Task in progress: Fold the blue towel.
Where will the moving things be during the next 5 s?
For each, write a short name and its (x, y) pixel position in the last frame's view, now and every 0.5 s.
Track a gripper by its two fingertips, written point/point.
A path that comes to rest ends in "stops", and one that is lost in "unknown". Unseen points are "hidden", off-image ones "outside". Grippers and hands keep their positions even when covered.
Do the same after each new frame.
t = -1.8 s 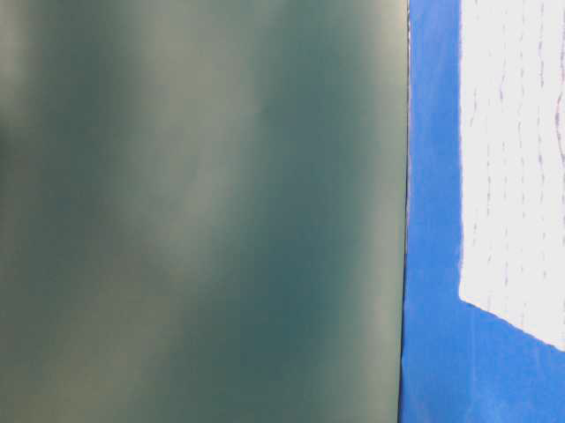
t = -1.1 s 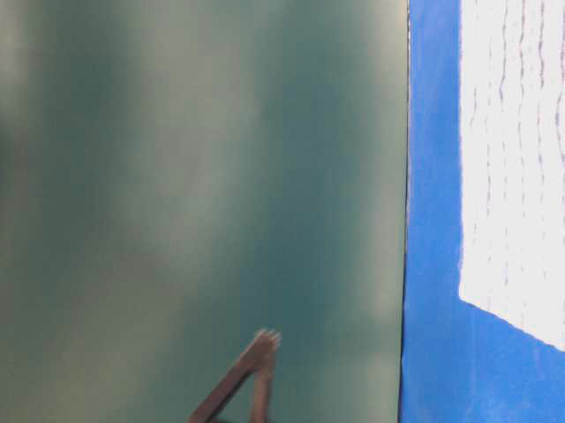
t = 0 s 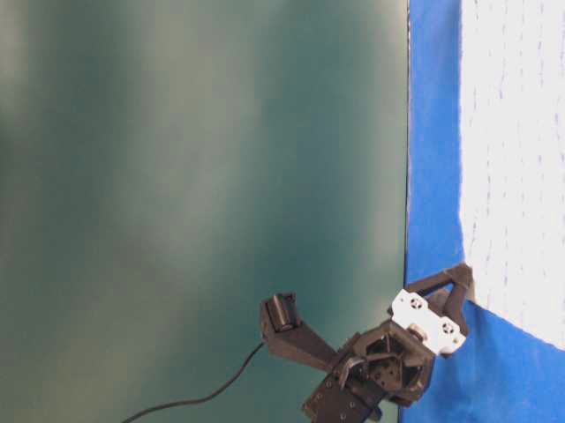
white towel with blue stripes: (516, 163) (509, 163) (502, 164) (500, 166) (516, 175) (531, 183) (539, 185) (543, 183) stops
robot's left gripper: (434, 294)/(461, 265) (456, 277)/(459, 275) (433, 278)/(436, 276) (408, 280)/(411, 278) (446, 298)/(450, 298) (502, 329)/(508, 331) (505, 327)/(511, 330) (484, 318)/(533, 335) (444, 306)/(489, 311) (456, 298)/(503, 298) (503, 306)/(553, 300)

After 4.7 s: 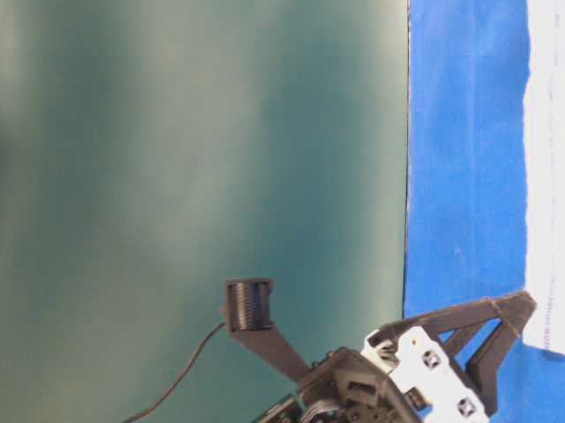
white towel with blue stripes: (546, 181) (545, 179) (543, 179) (494, 190) (458, 174) (454, 155) (446, 89) (451, 52) (475, 37) (499, 24) (494, 111)
robot's left gripper: (476, 301)/(525, 297) (511, 308)/(549, 305) (535, 311)/(540, 311) (414, 313)/(417, 313) (355, 304)/(357, 304) (336, 244)/(337, 245) (347, 81)/(350, 80) outside outside outside (552, 109)/(559, 106)
robot's right gripper: outside outside outside outside outside outside (283, 69)/(279, 60) (278, 131)/(274, 121) (287, 61)/(282, 51) (333, 115)/(327, 105) (346, 180)/(339, 169)

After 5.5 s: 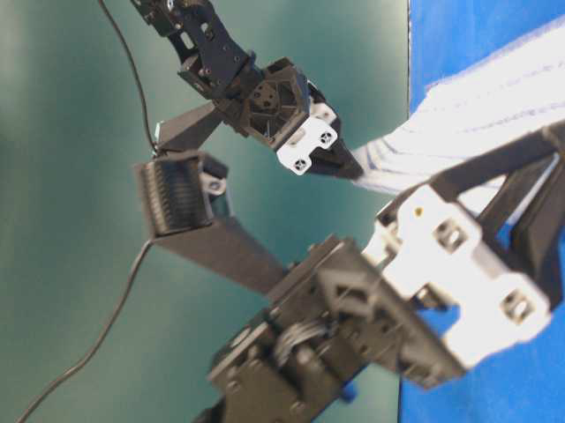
white towel with blue stripes: (490, 128) (501, 143) (501, 143) (501, 143) (501, 143) (501, 143) (501, 143) (501, 143) (496, 143) (481, 151) (479, 148)
robot's left gripper: (540, 138)/outside (374, 261)/(399, 272) (239, 310)/(241, 321) (225, 336)/(224, 350) (247, 290)/(250, 282) (337, 251)/(353, 218) (402, 230)/(425, 194) (426, 207)/(432, 198) (423, 205)/(425, 202) (380, 208)/(381, 205) (354, 201)/(356, 198)
robot's right gripper: (350, 190)/(335, 166) (295, 151)/(282, 126) (201, 40)/(204, 44) outside/(204, 13) (250, 25)/(247, 24) (353, 85)/(341, 61) (427, 111)/(410, 83) (434, 107)/(427, 97) (428, 108)/(421, 98) (389, 110)/(384, 99) (347, 102)/(342, 91)

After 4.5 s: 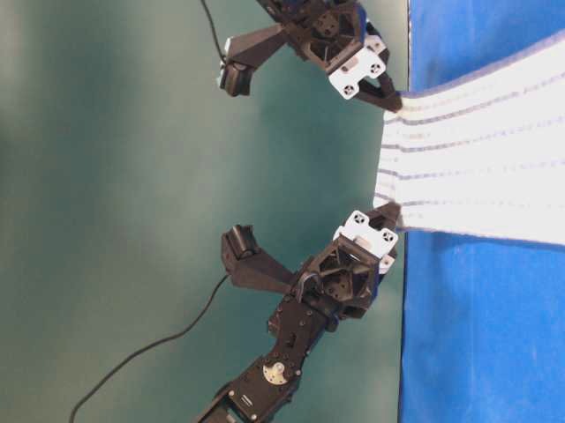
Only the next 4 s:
white towel with blue stripes: (480, 151) (479, 148) (478, 145) (484, 141) (501, 136) (518, 130) (524, 139) stops
robot's left gripper: (380, 208)/(381, 205) (353, 201)/(355, 198) (368, 216)/(371, 214) (447, 216)/(453, 215) (521, 223)/(528, 224) (531, 221)/(556, 224) (402, 243)/(442, 255) (242, 325)/(258, 354) outside
robot's right gripper: (388, 110)/(383, 99) (346, 101)/(342, 91) (363, 70)/(355, 66) (439, 33)/(426, 39) (518, 16)/(499, 26) (527, 19)/(507, 28) (479, 43)/(441, 59) outside/(237, 5) outside

